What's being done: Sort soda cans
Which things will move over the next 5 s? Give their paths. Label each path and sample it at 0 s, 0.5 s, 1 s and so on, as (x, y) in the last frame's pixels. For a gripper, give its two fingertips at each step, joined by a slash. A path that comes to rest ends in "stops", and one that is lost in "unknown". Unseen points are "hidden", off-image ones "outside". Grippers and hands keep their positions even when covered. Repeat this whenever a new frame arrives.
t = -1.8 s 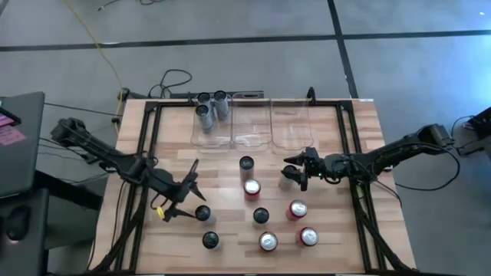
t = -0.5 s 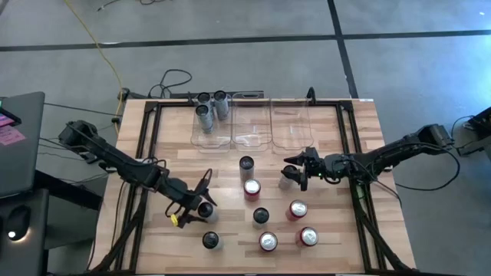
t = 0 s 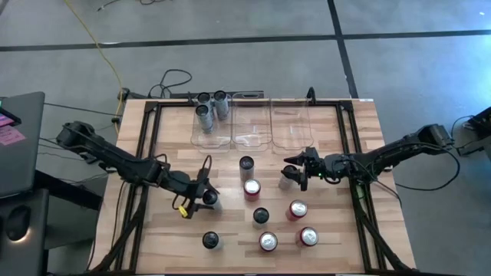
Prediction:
slim silver can with black top: (213, 200) (209, 177) (211, 134) (216, 115) stops
robot's left gripper: (219, 195)/(215, 208) (214, 167)/(214, 182) (211, 122)/(218, 134) (215, 104)/(222, 114) (220, 105)/(228, 113) (220, 104)/(228, 112) (220, 107)/(228, 115) (220, 108)/(227, 117) (220, 107)/(228, 118) (221, 106)/(228, 117) (217, 96)/(225, 108)

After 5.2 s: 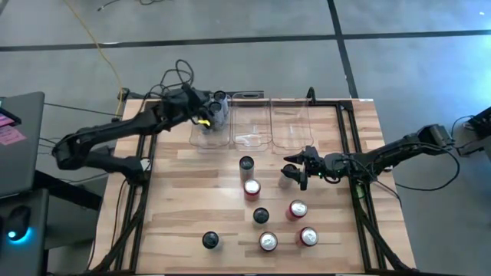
slim silver can with black top: (288, 178) (291, 180) (289, 178) (288, 175) (287, 173) (286, 178) (281, 204) stops
robot's left gripper: (212, 92)/(221, 104) (204, 106)/(212, 119) (214, 132)/(218, 146) (216, 145)/(220, 159) (216, 146)/(220, 160) (216, 146)/(220, 160) (216, 146)/(220, 160) (222, 150)/(226, 164) (230, 155)/(234, 169) (240, 163)/(241, 178) (241, 164)/(242, 179)
robot's right gripper: (281, 170)/(284, 159) (282, 182)/(281, 167) (279, 182)/(278, 166) (279, 177)/(282, 162) (284, 177)/(290, 162) (282, 176)/(290, 159) (284, 183)/(291, 165) (269, 179)/(275, 159) (249, 174)/(254, 155) (246, 172)/(250, 154) (245, 171)/(248, 156)

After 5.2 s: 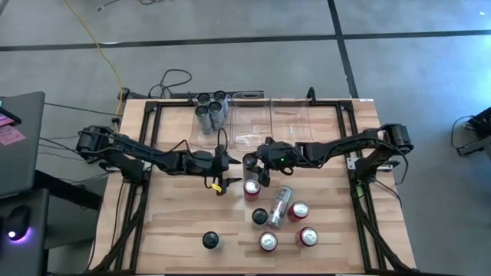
slim silver can with black top: (249, 167) (262, 148) (274, 129) (280, 111) stops
robot's left gripper: (241, 164)/(243, 179) (241, 163)/(242, 178) (240, 161)/(242, 175) (241, 160)/(243, 175) (239, 161)/(242, 175) (238, 160)/(241, 174) (230, 155)/(233, 170) (209, 167)/(210, 183) (205, 180)/(205, 195) (199, 206)/(196, 222) (206, 216)/(203, 233)
robot's right gripper: (247, 168)/(250, 157) (252, 163)/(255, 152) (274, 131)/(278, 121) (279, 105)/(286, 99) (275, 102)/(283, 97) (275, 104)/(285, 97) (277, 103)/(290, 93) (280, 125)/(290, 112) (279, 155)/(288, 137) (276, 167)/(285, 149) (277, 170)/(286, 153)

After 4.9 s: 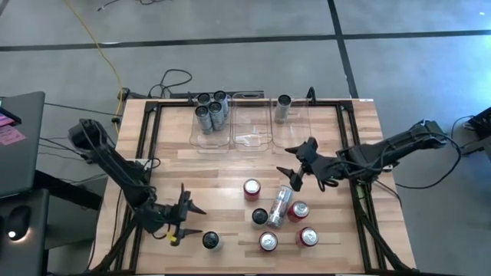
slim silver can with black top: (212, 242) (212, 242) (213, 242) (221, 234) (227, 224) (228, 202) (229, 187) (230, 180) (234, 169) (236, 164) (236, 162)
robot's left gripper: (206, 215)/(203, 232) (209, 228)/(203, 246) (218, 235)/(210, 252) (229, 237)/(221, 253) (239, 220)/(234, 233) (238, 196)/(236, 209) (237, 181)/(237, 194) (238, 178)/(238, 191) (240, 167)/(241, 180) (244, 159)/(246, 172) (245, 158)/(246, 171)
robot's right gripper: (277, 169)/(286, 151) (277, 172)/(286, 155) (278, 175)/(287, 158) (280, 178)/(288, 161) (280, 179)/(288, 161) (262, 196)/(268, 175) (241, 199)/(242, 176) (236, 190)/(237, 168) (234, 178)/(236, 157) (235, 172)/(235, 155) (233, 169)/(234, 154)

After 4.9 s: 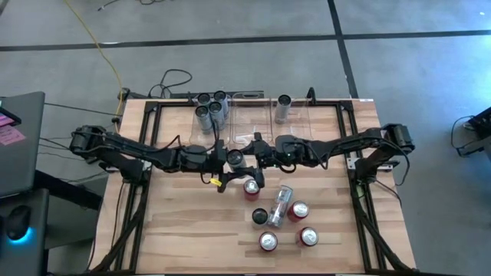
slim silver can with black top: (236, 163) (236, 161) (236, 159) (237, 158) (243, 154) (275, 136) (300, 118) (304, 113) (300, 113) (298, 113) (296, 113)
robot's left gripper: (245, 159)/(246, 172) (241, 153)/(243, 168) (238, 156)/(240, 171) (238, 156)/(239, 172) (231, 156)/(232, 172) (227, 156)/(228, 173) (226, 151)/(228, 168) (225, 148)/(228, 164) (224, 144)/(228, 159) (223, 142)/(228, 157) (225, 149)/(228, 164)
robot's right gripper: (233, 170)/(234, 155) (233, 161)/(234, 147) (234, 163)/(235, 149) (234, 162)/(235, 148) (237, 161)/(239, 147) (273, 138)/(279, 126) (300, 111)/(309, 106) (299, 109)/(308, 106) (297, 108)/(307, 105) (291, 108)/(300, 104) (289, 110)/(300, 104)

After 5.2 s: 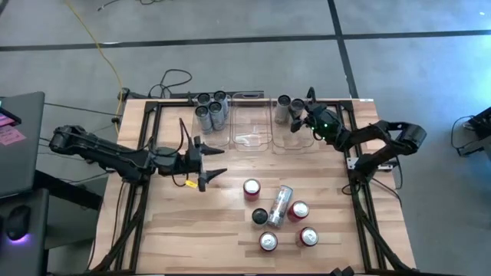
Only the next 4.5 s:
robot's left gripper: (225, 152)/(228, 168) (226, 169)/(225, 187) (230, 195)/(226, 213) (242, 200)/(240, 214) (250, 206)/(248, 218) (250, 211)/(248, 221) (251, 208)/(249, 218) (252, 205)/(251, 215) (252, 202)/(252, 212) (252, 201)/(251, 211)
robot's right gripper: (289, 110)/(300, 103) (289, 109)/(300, 101) (287, 113)/(298, 101) (288, 161)/(285, 146) (285, 202)/(280, 185) (273, 215)/(268, 197) (264, 224)/(258, 203) (259, 226)/(253, 204) stops

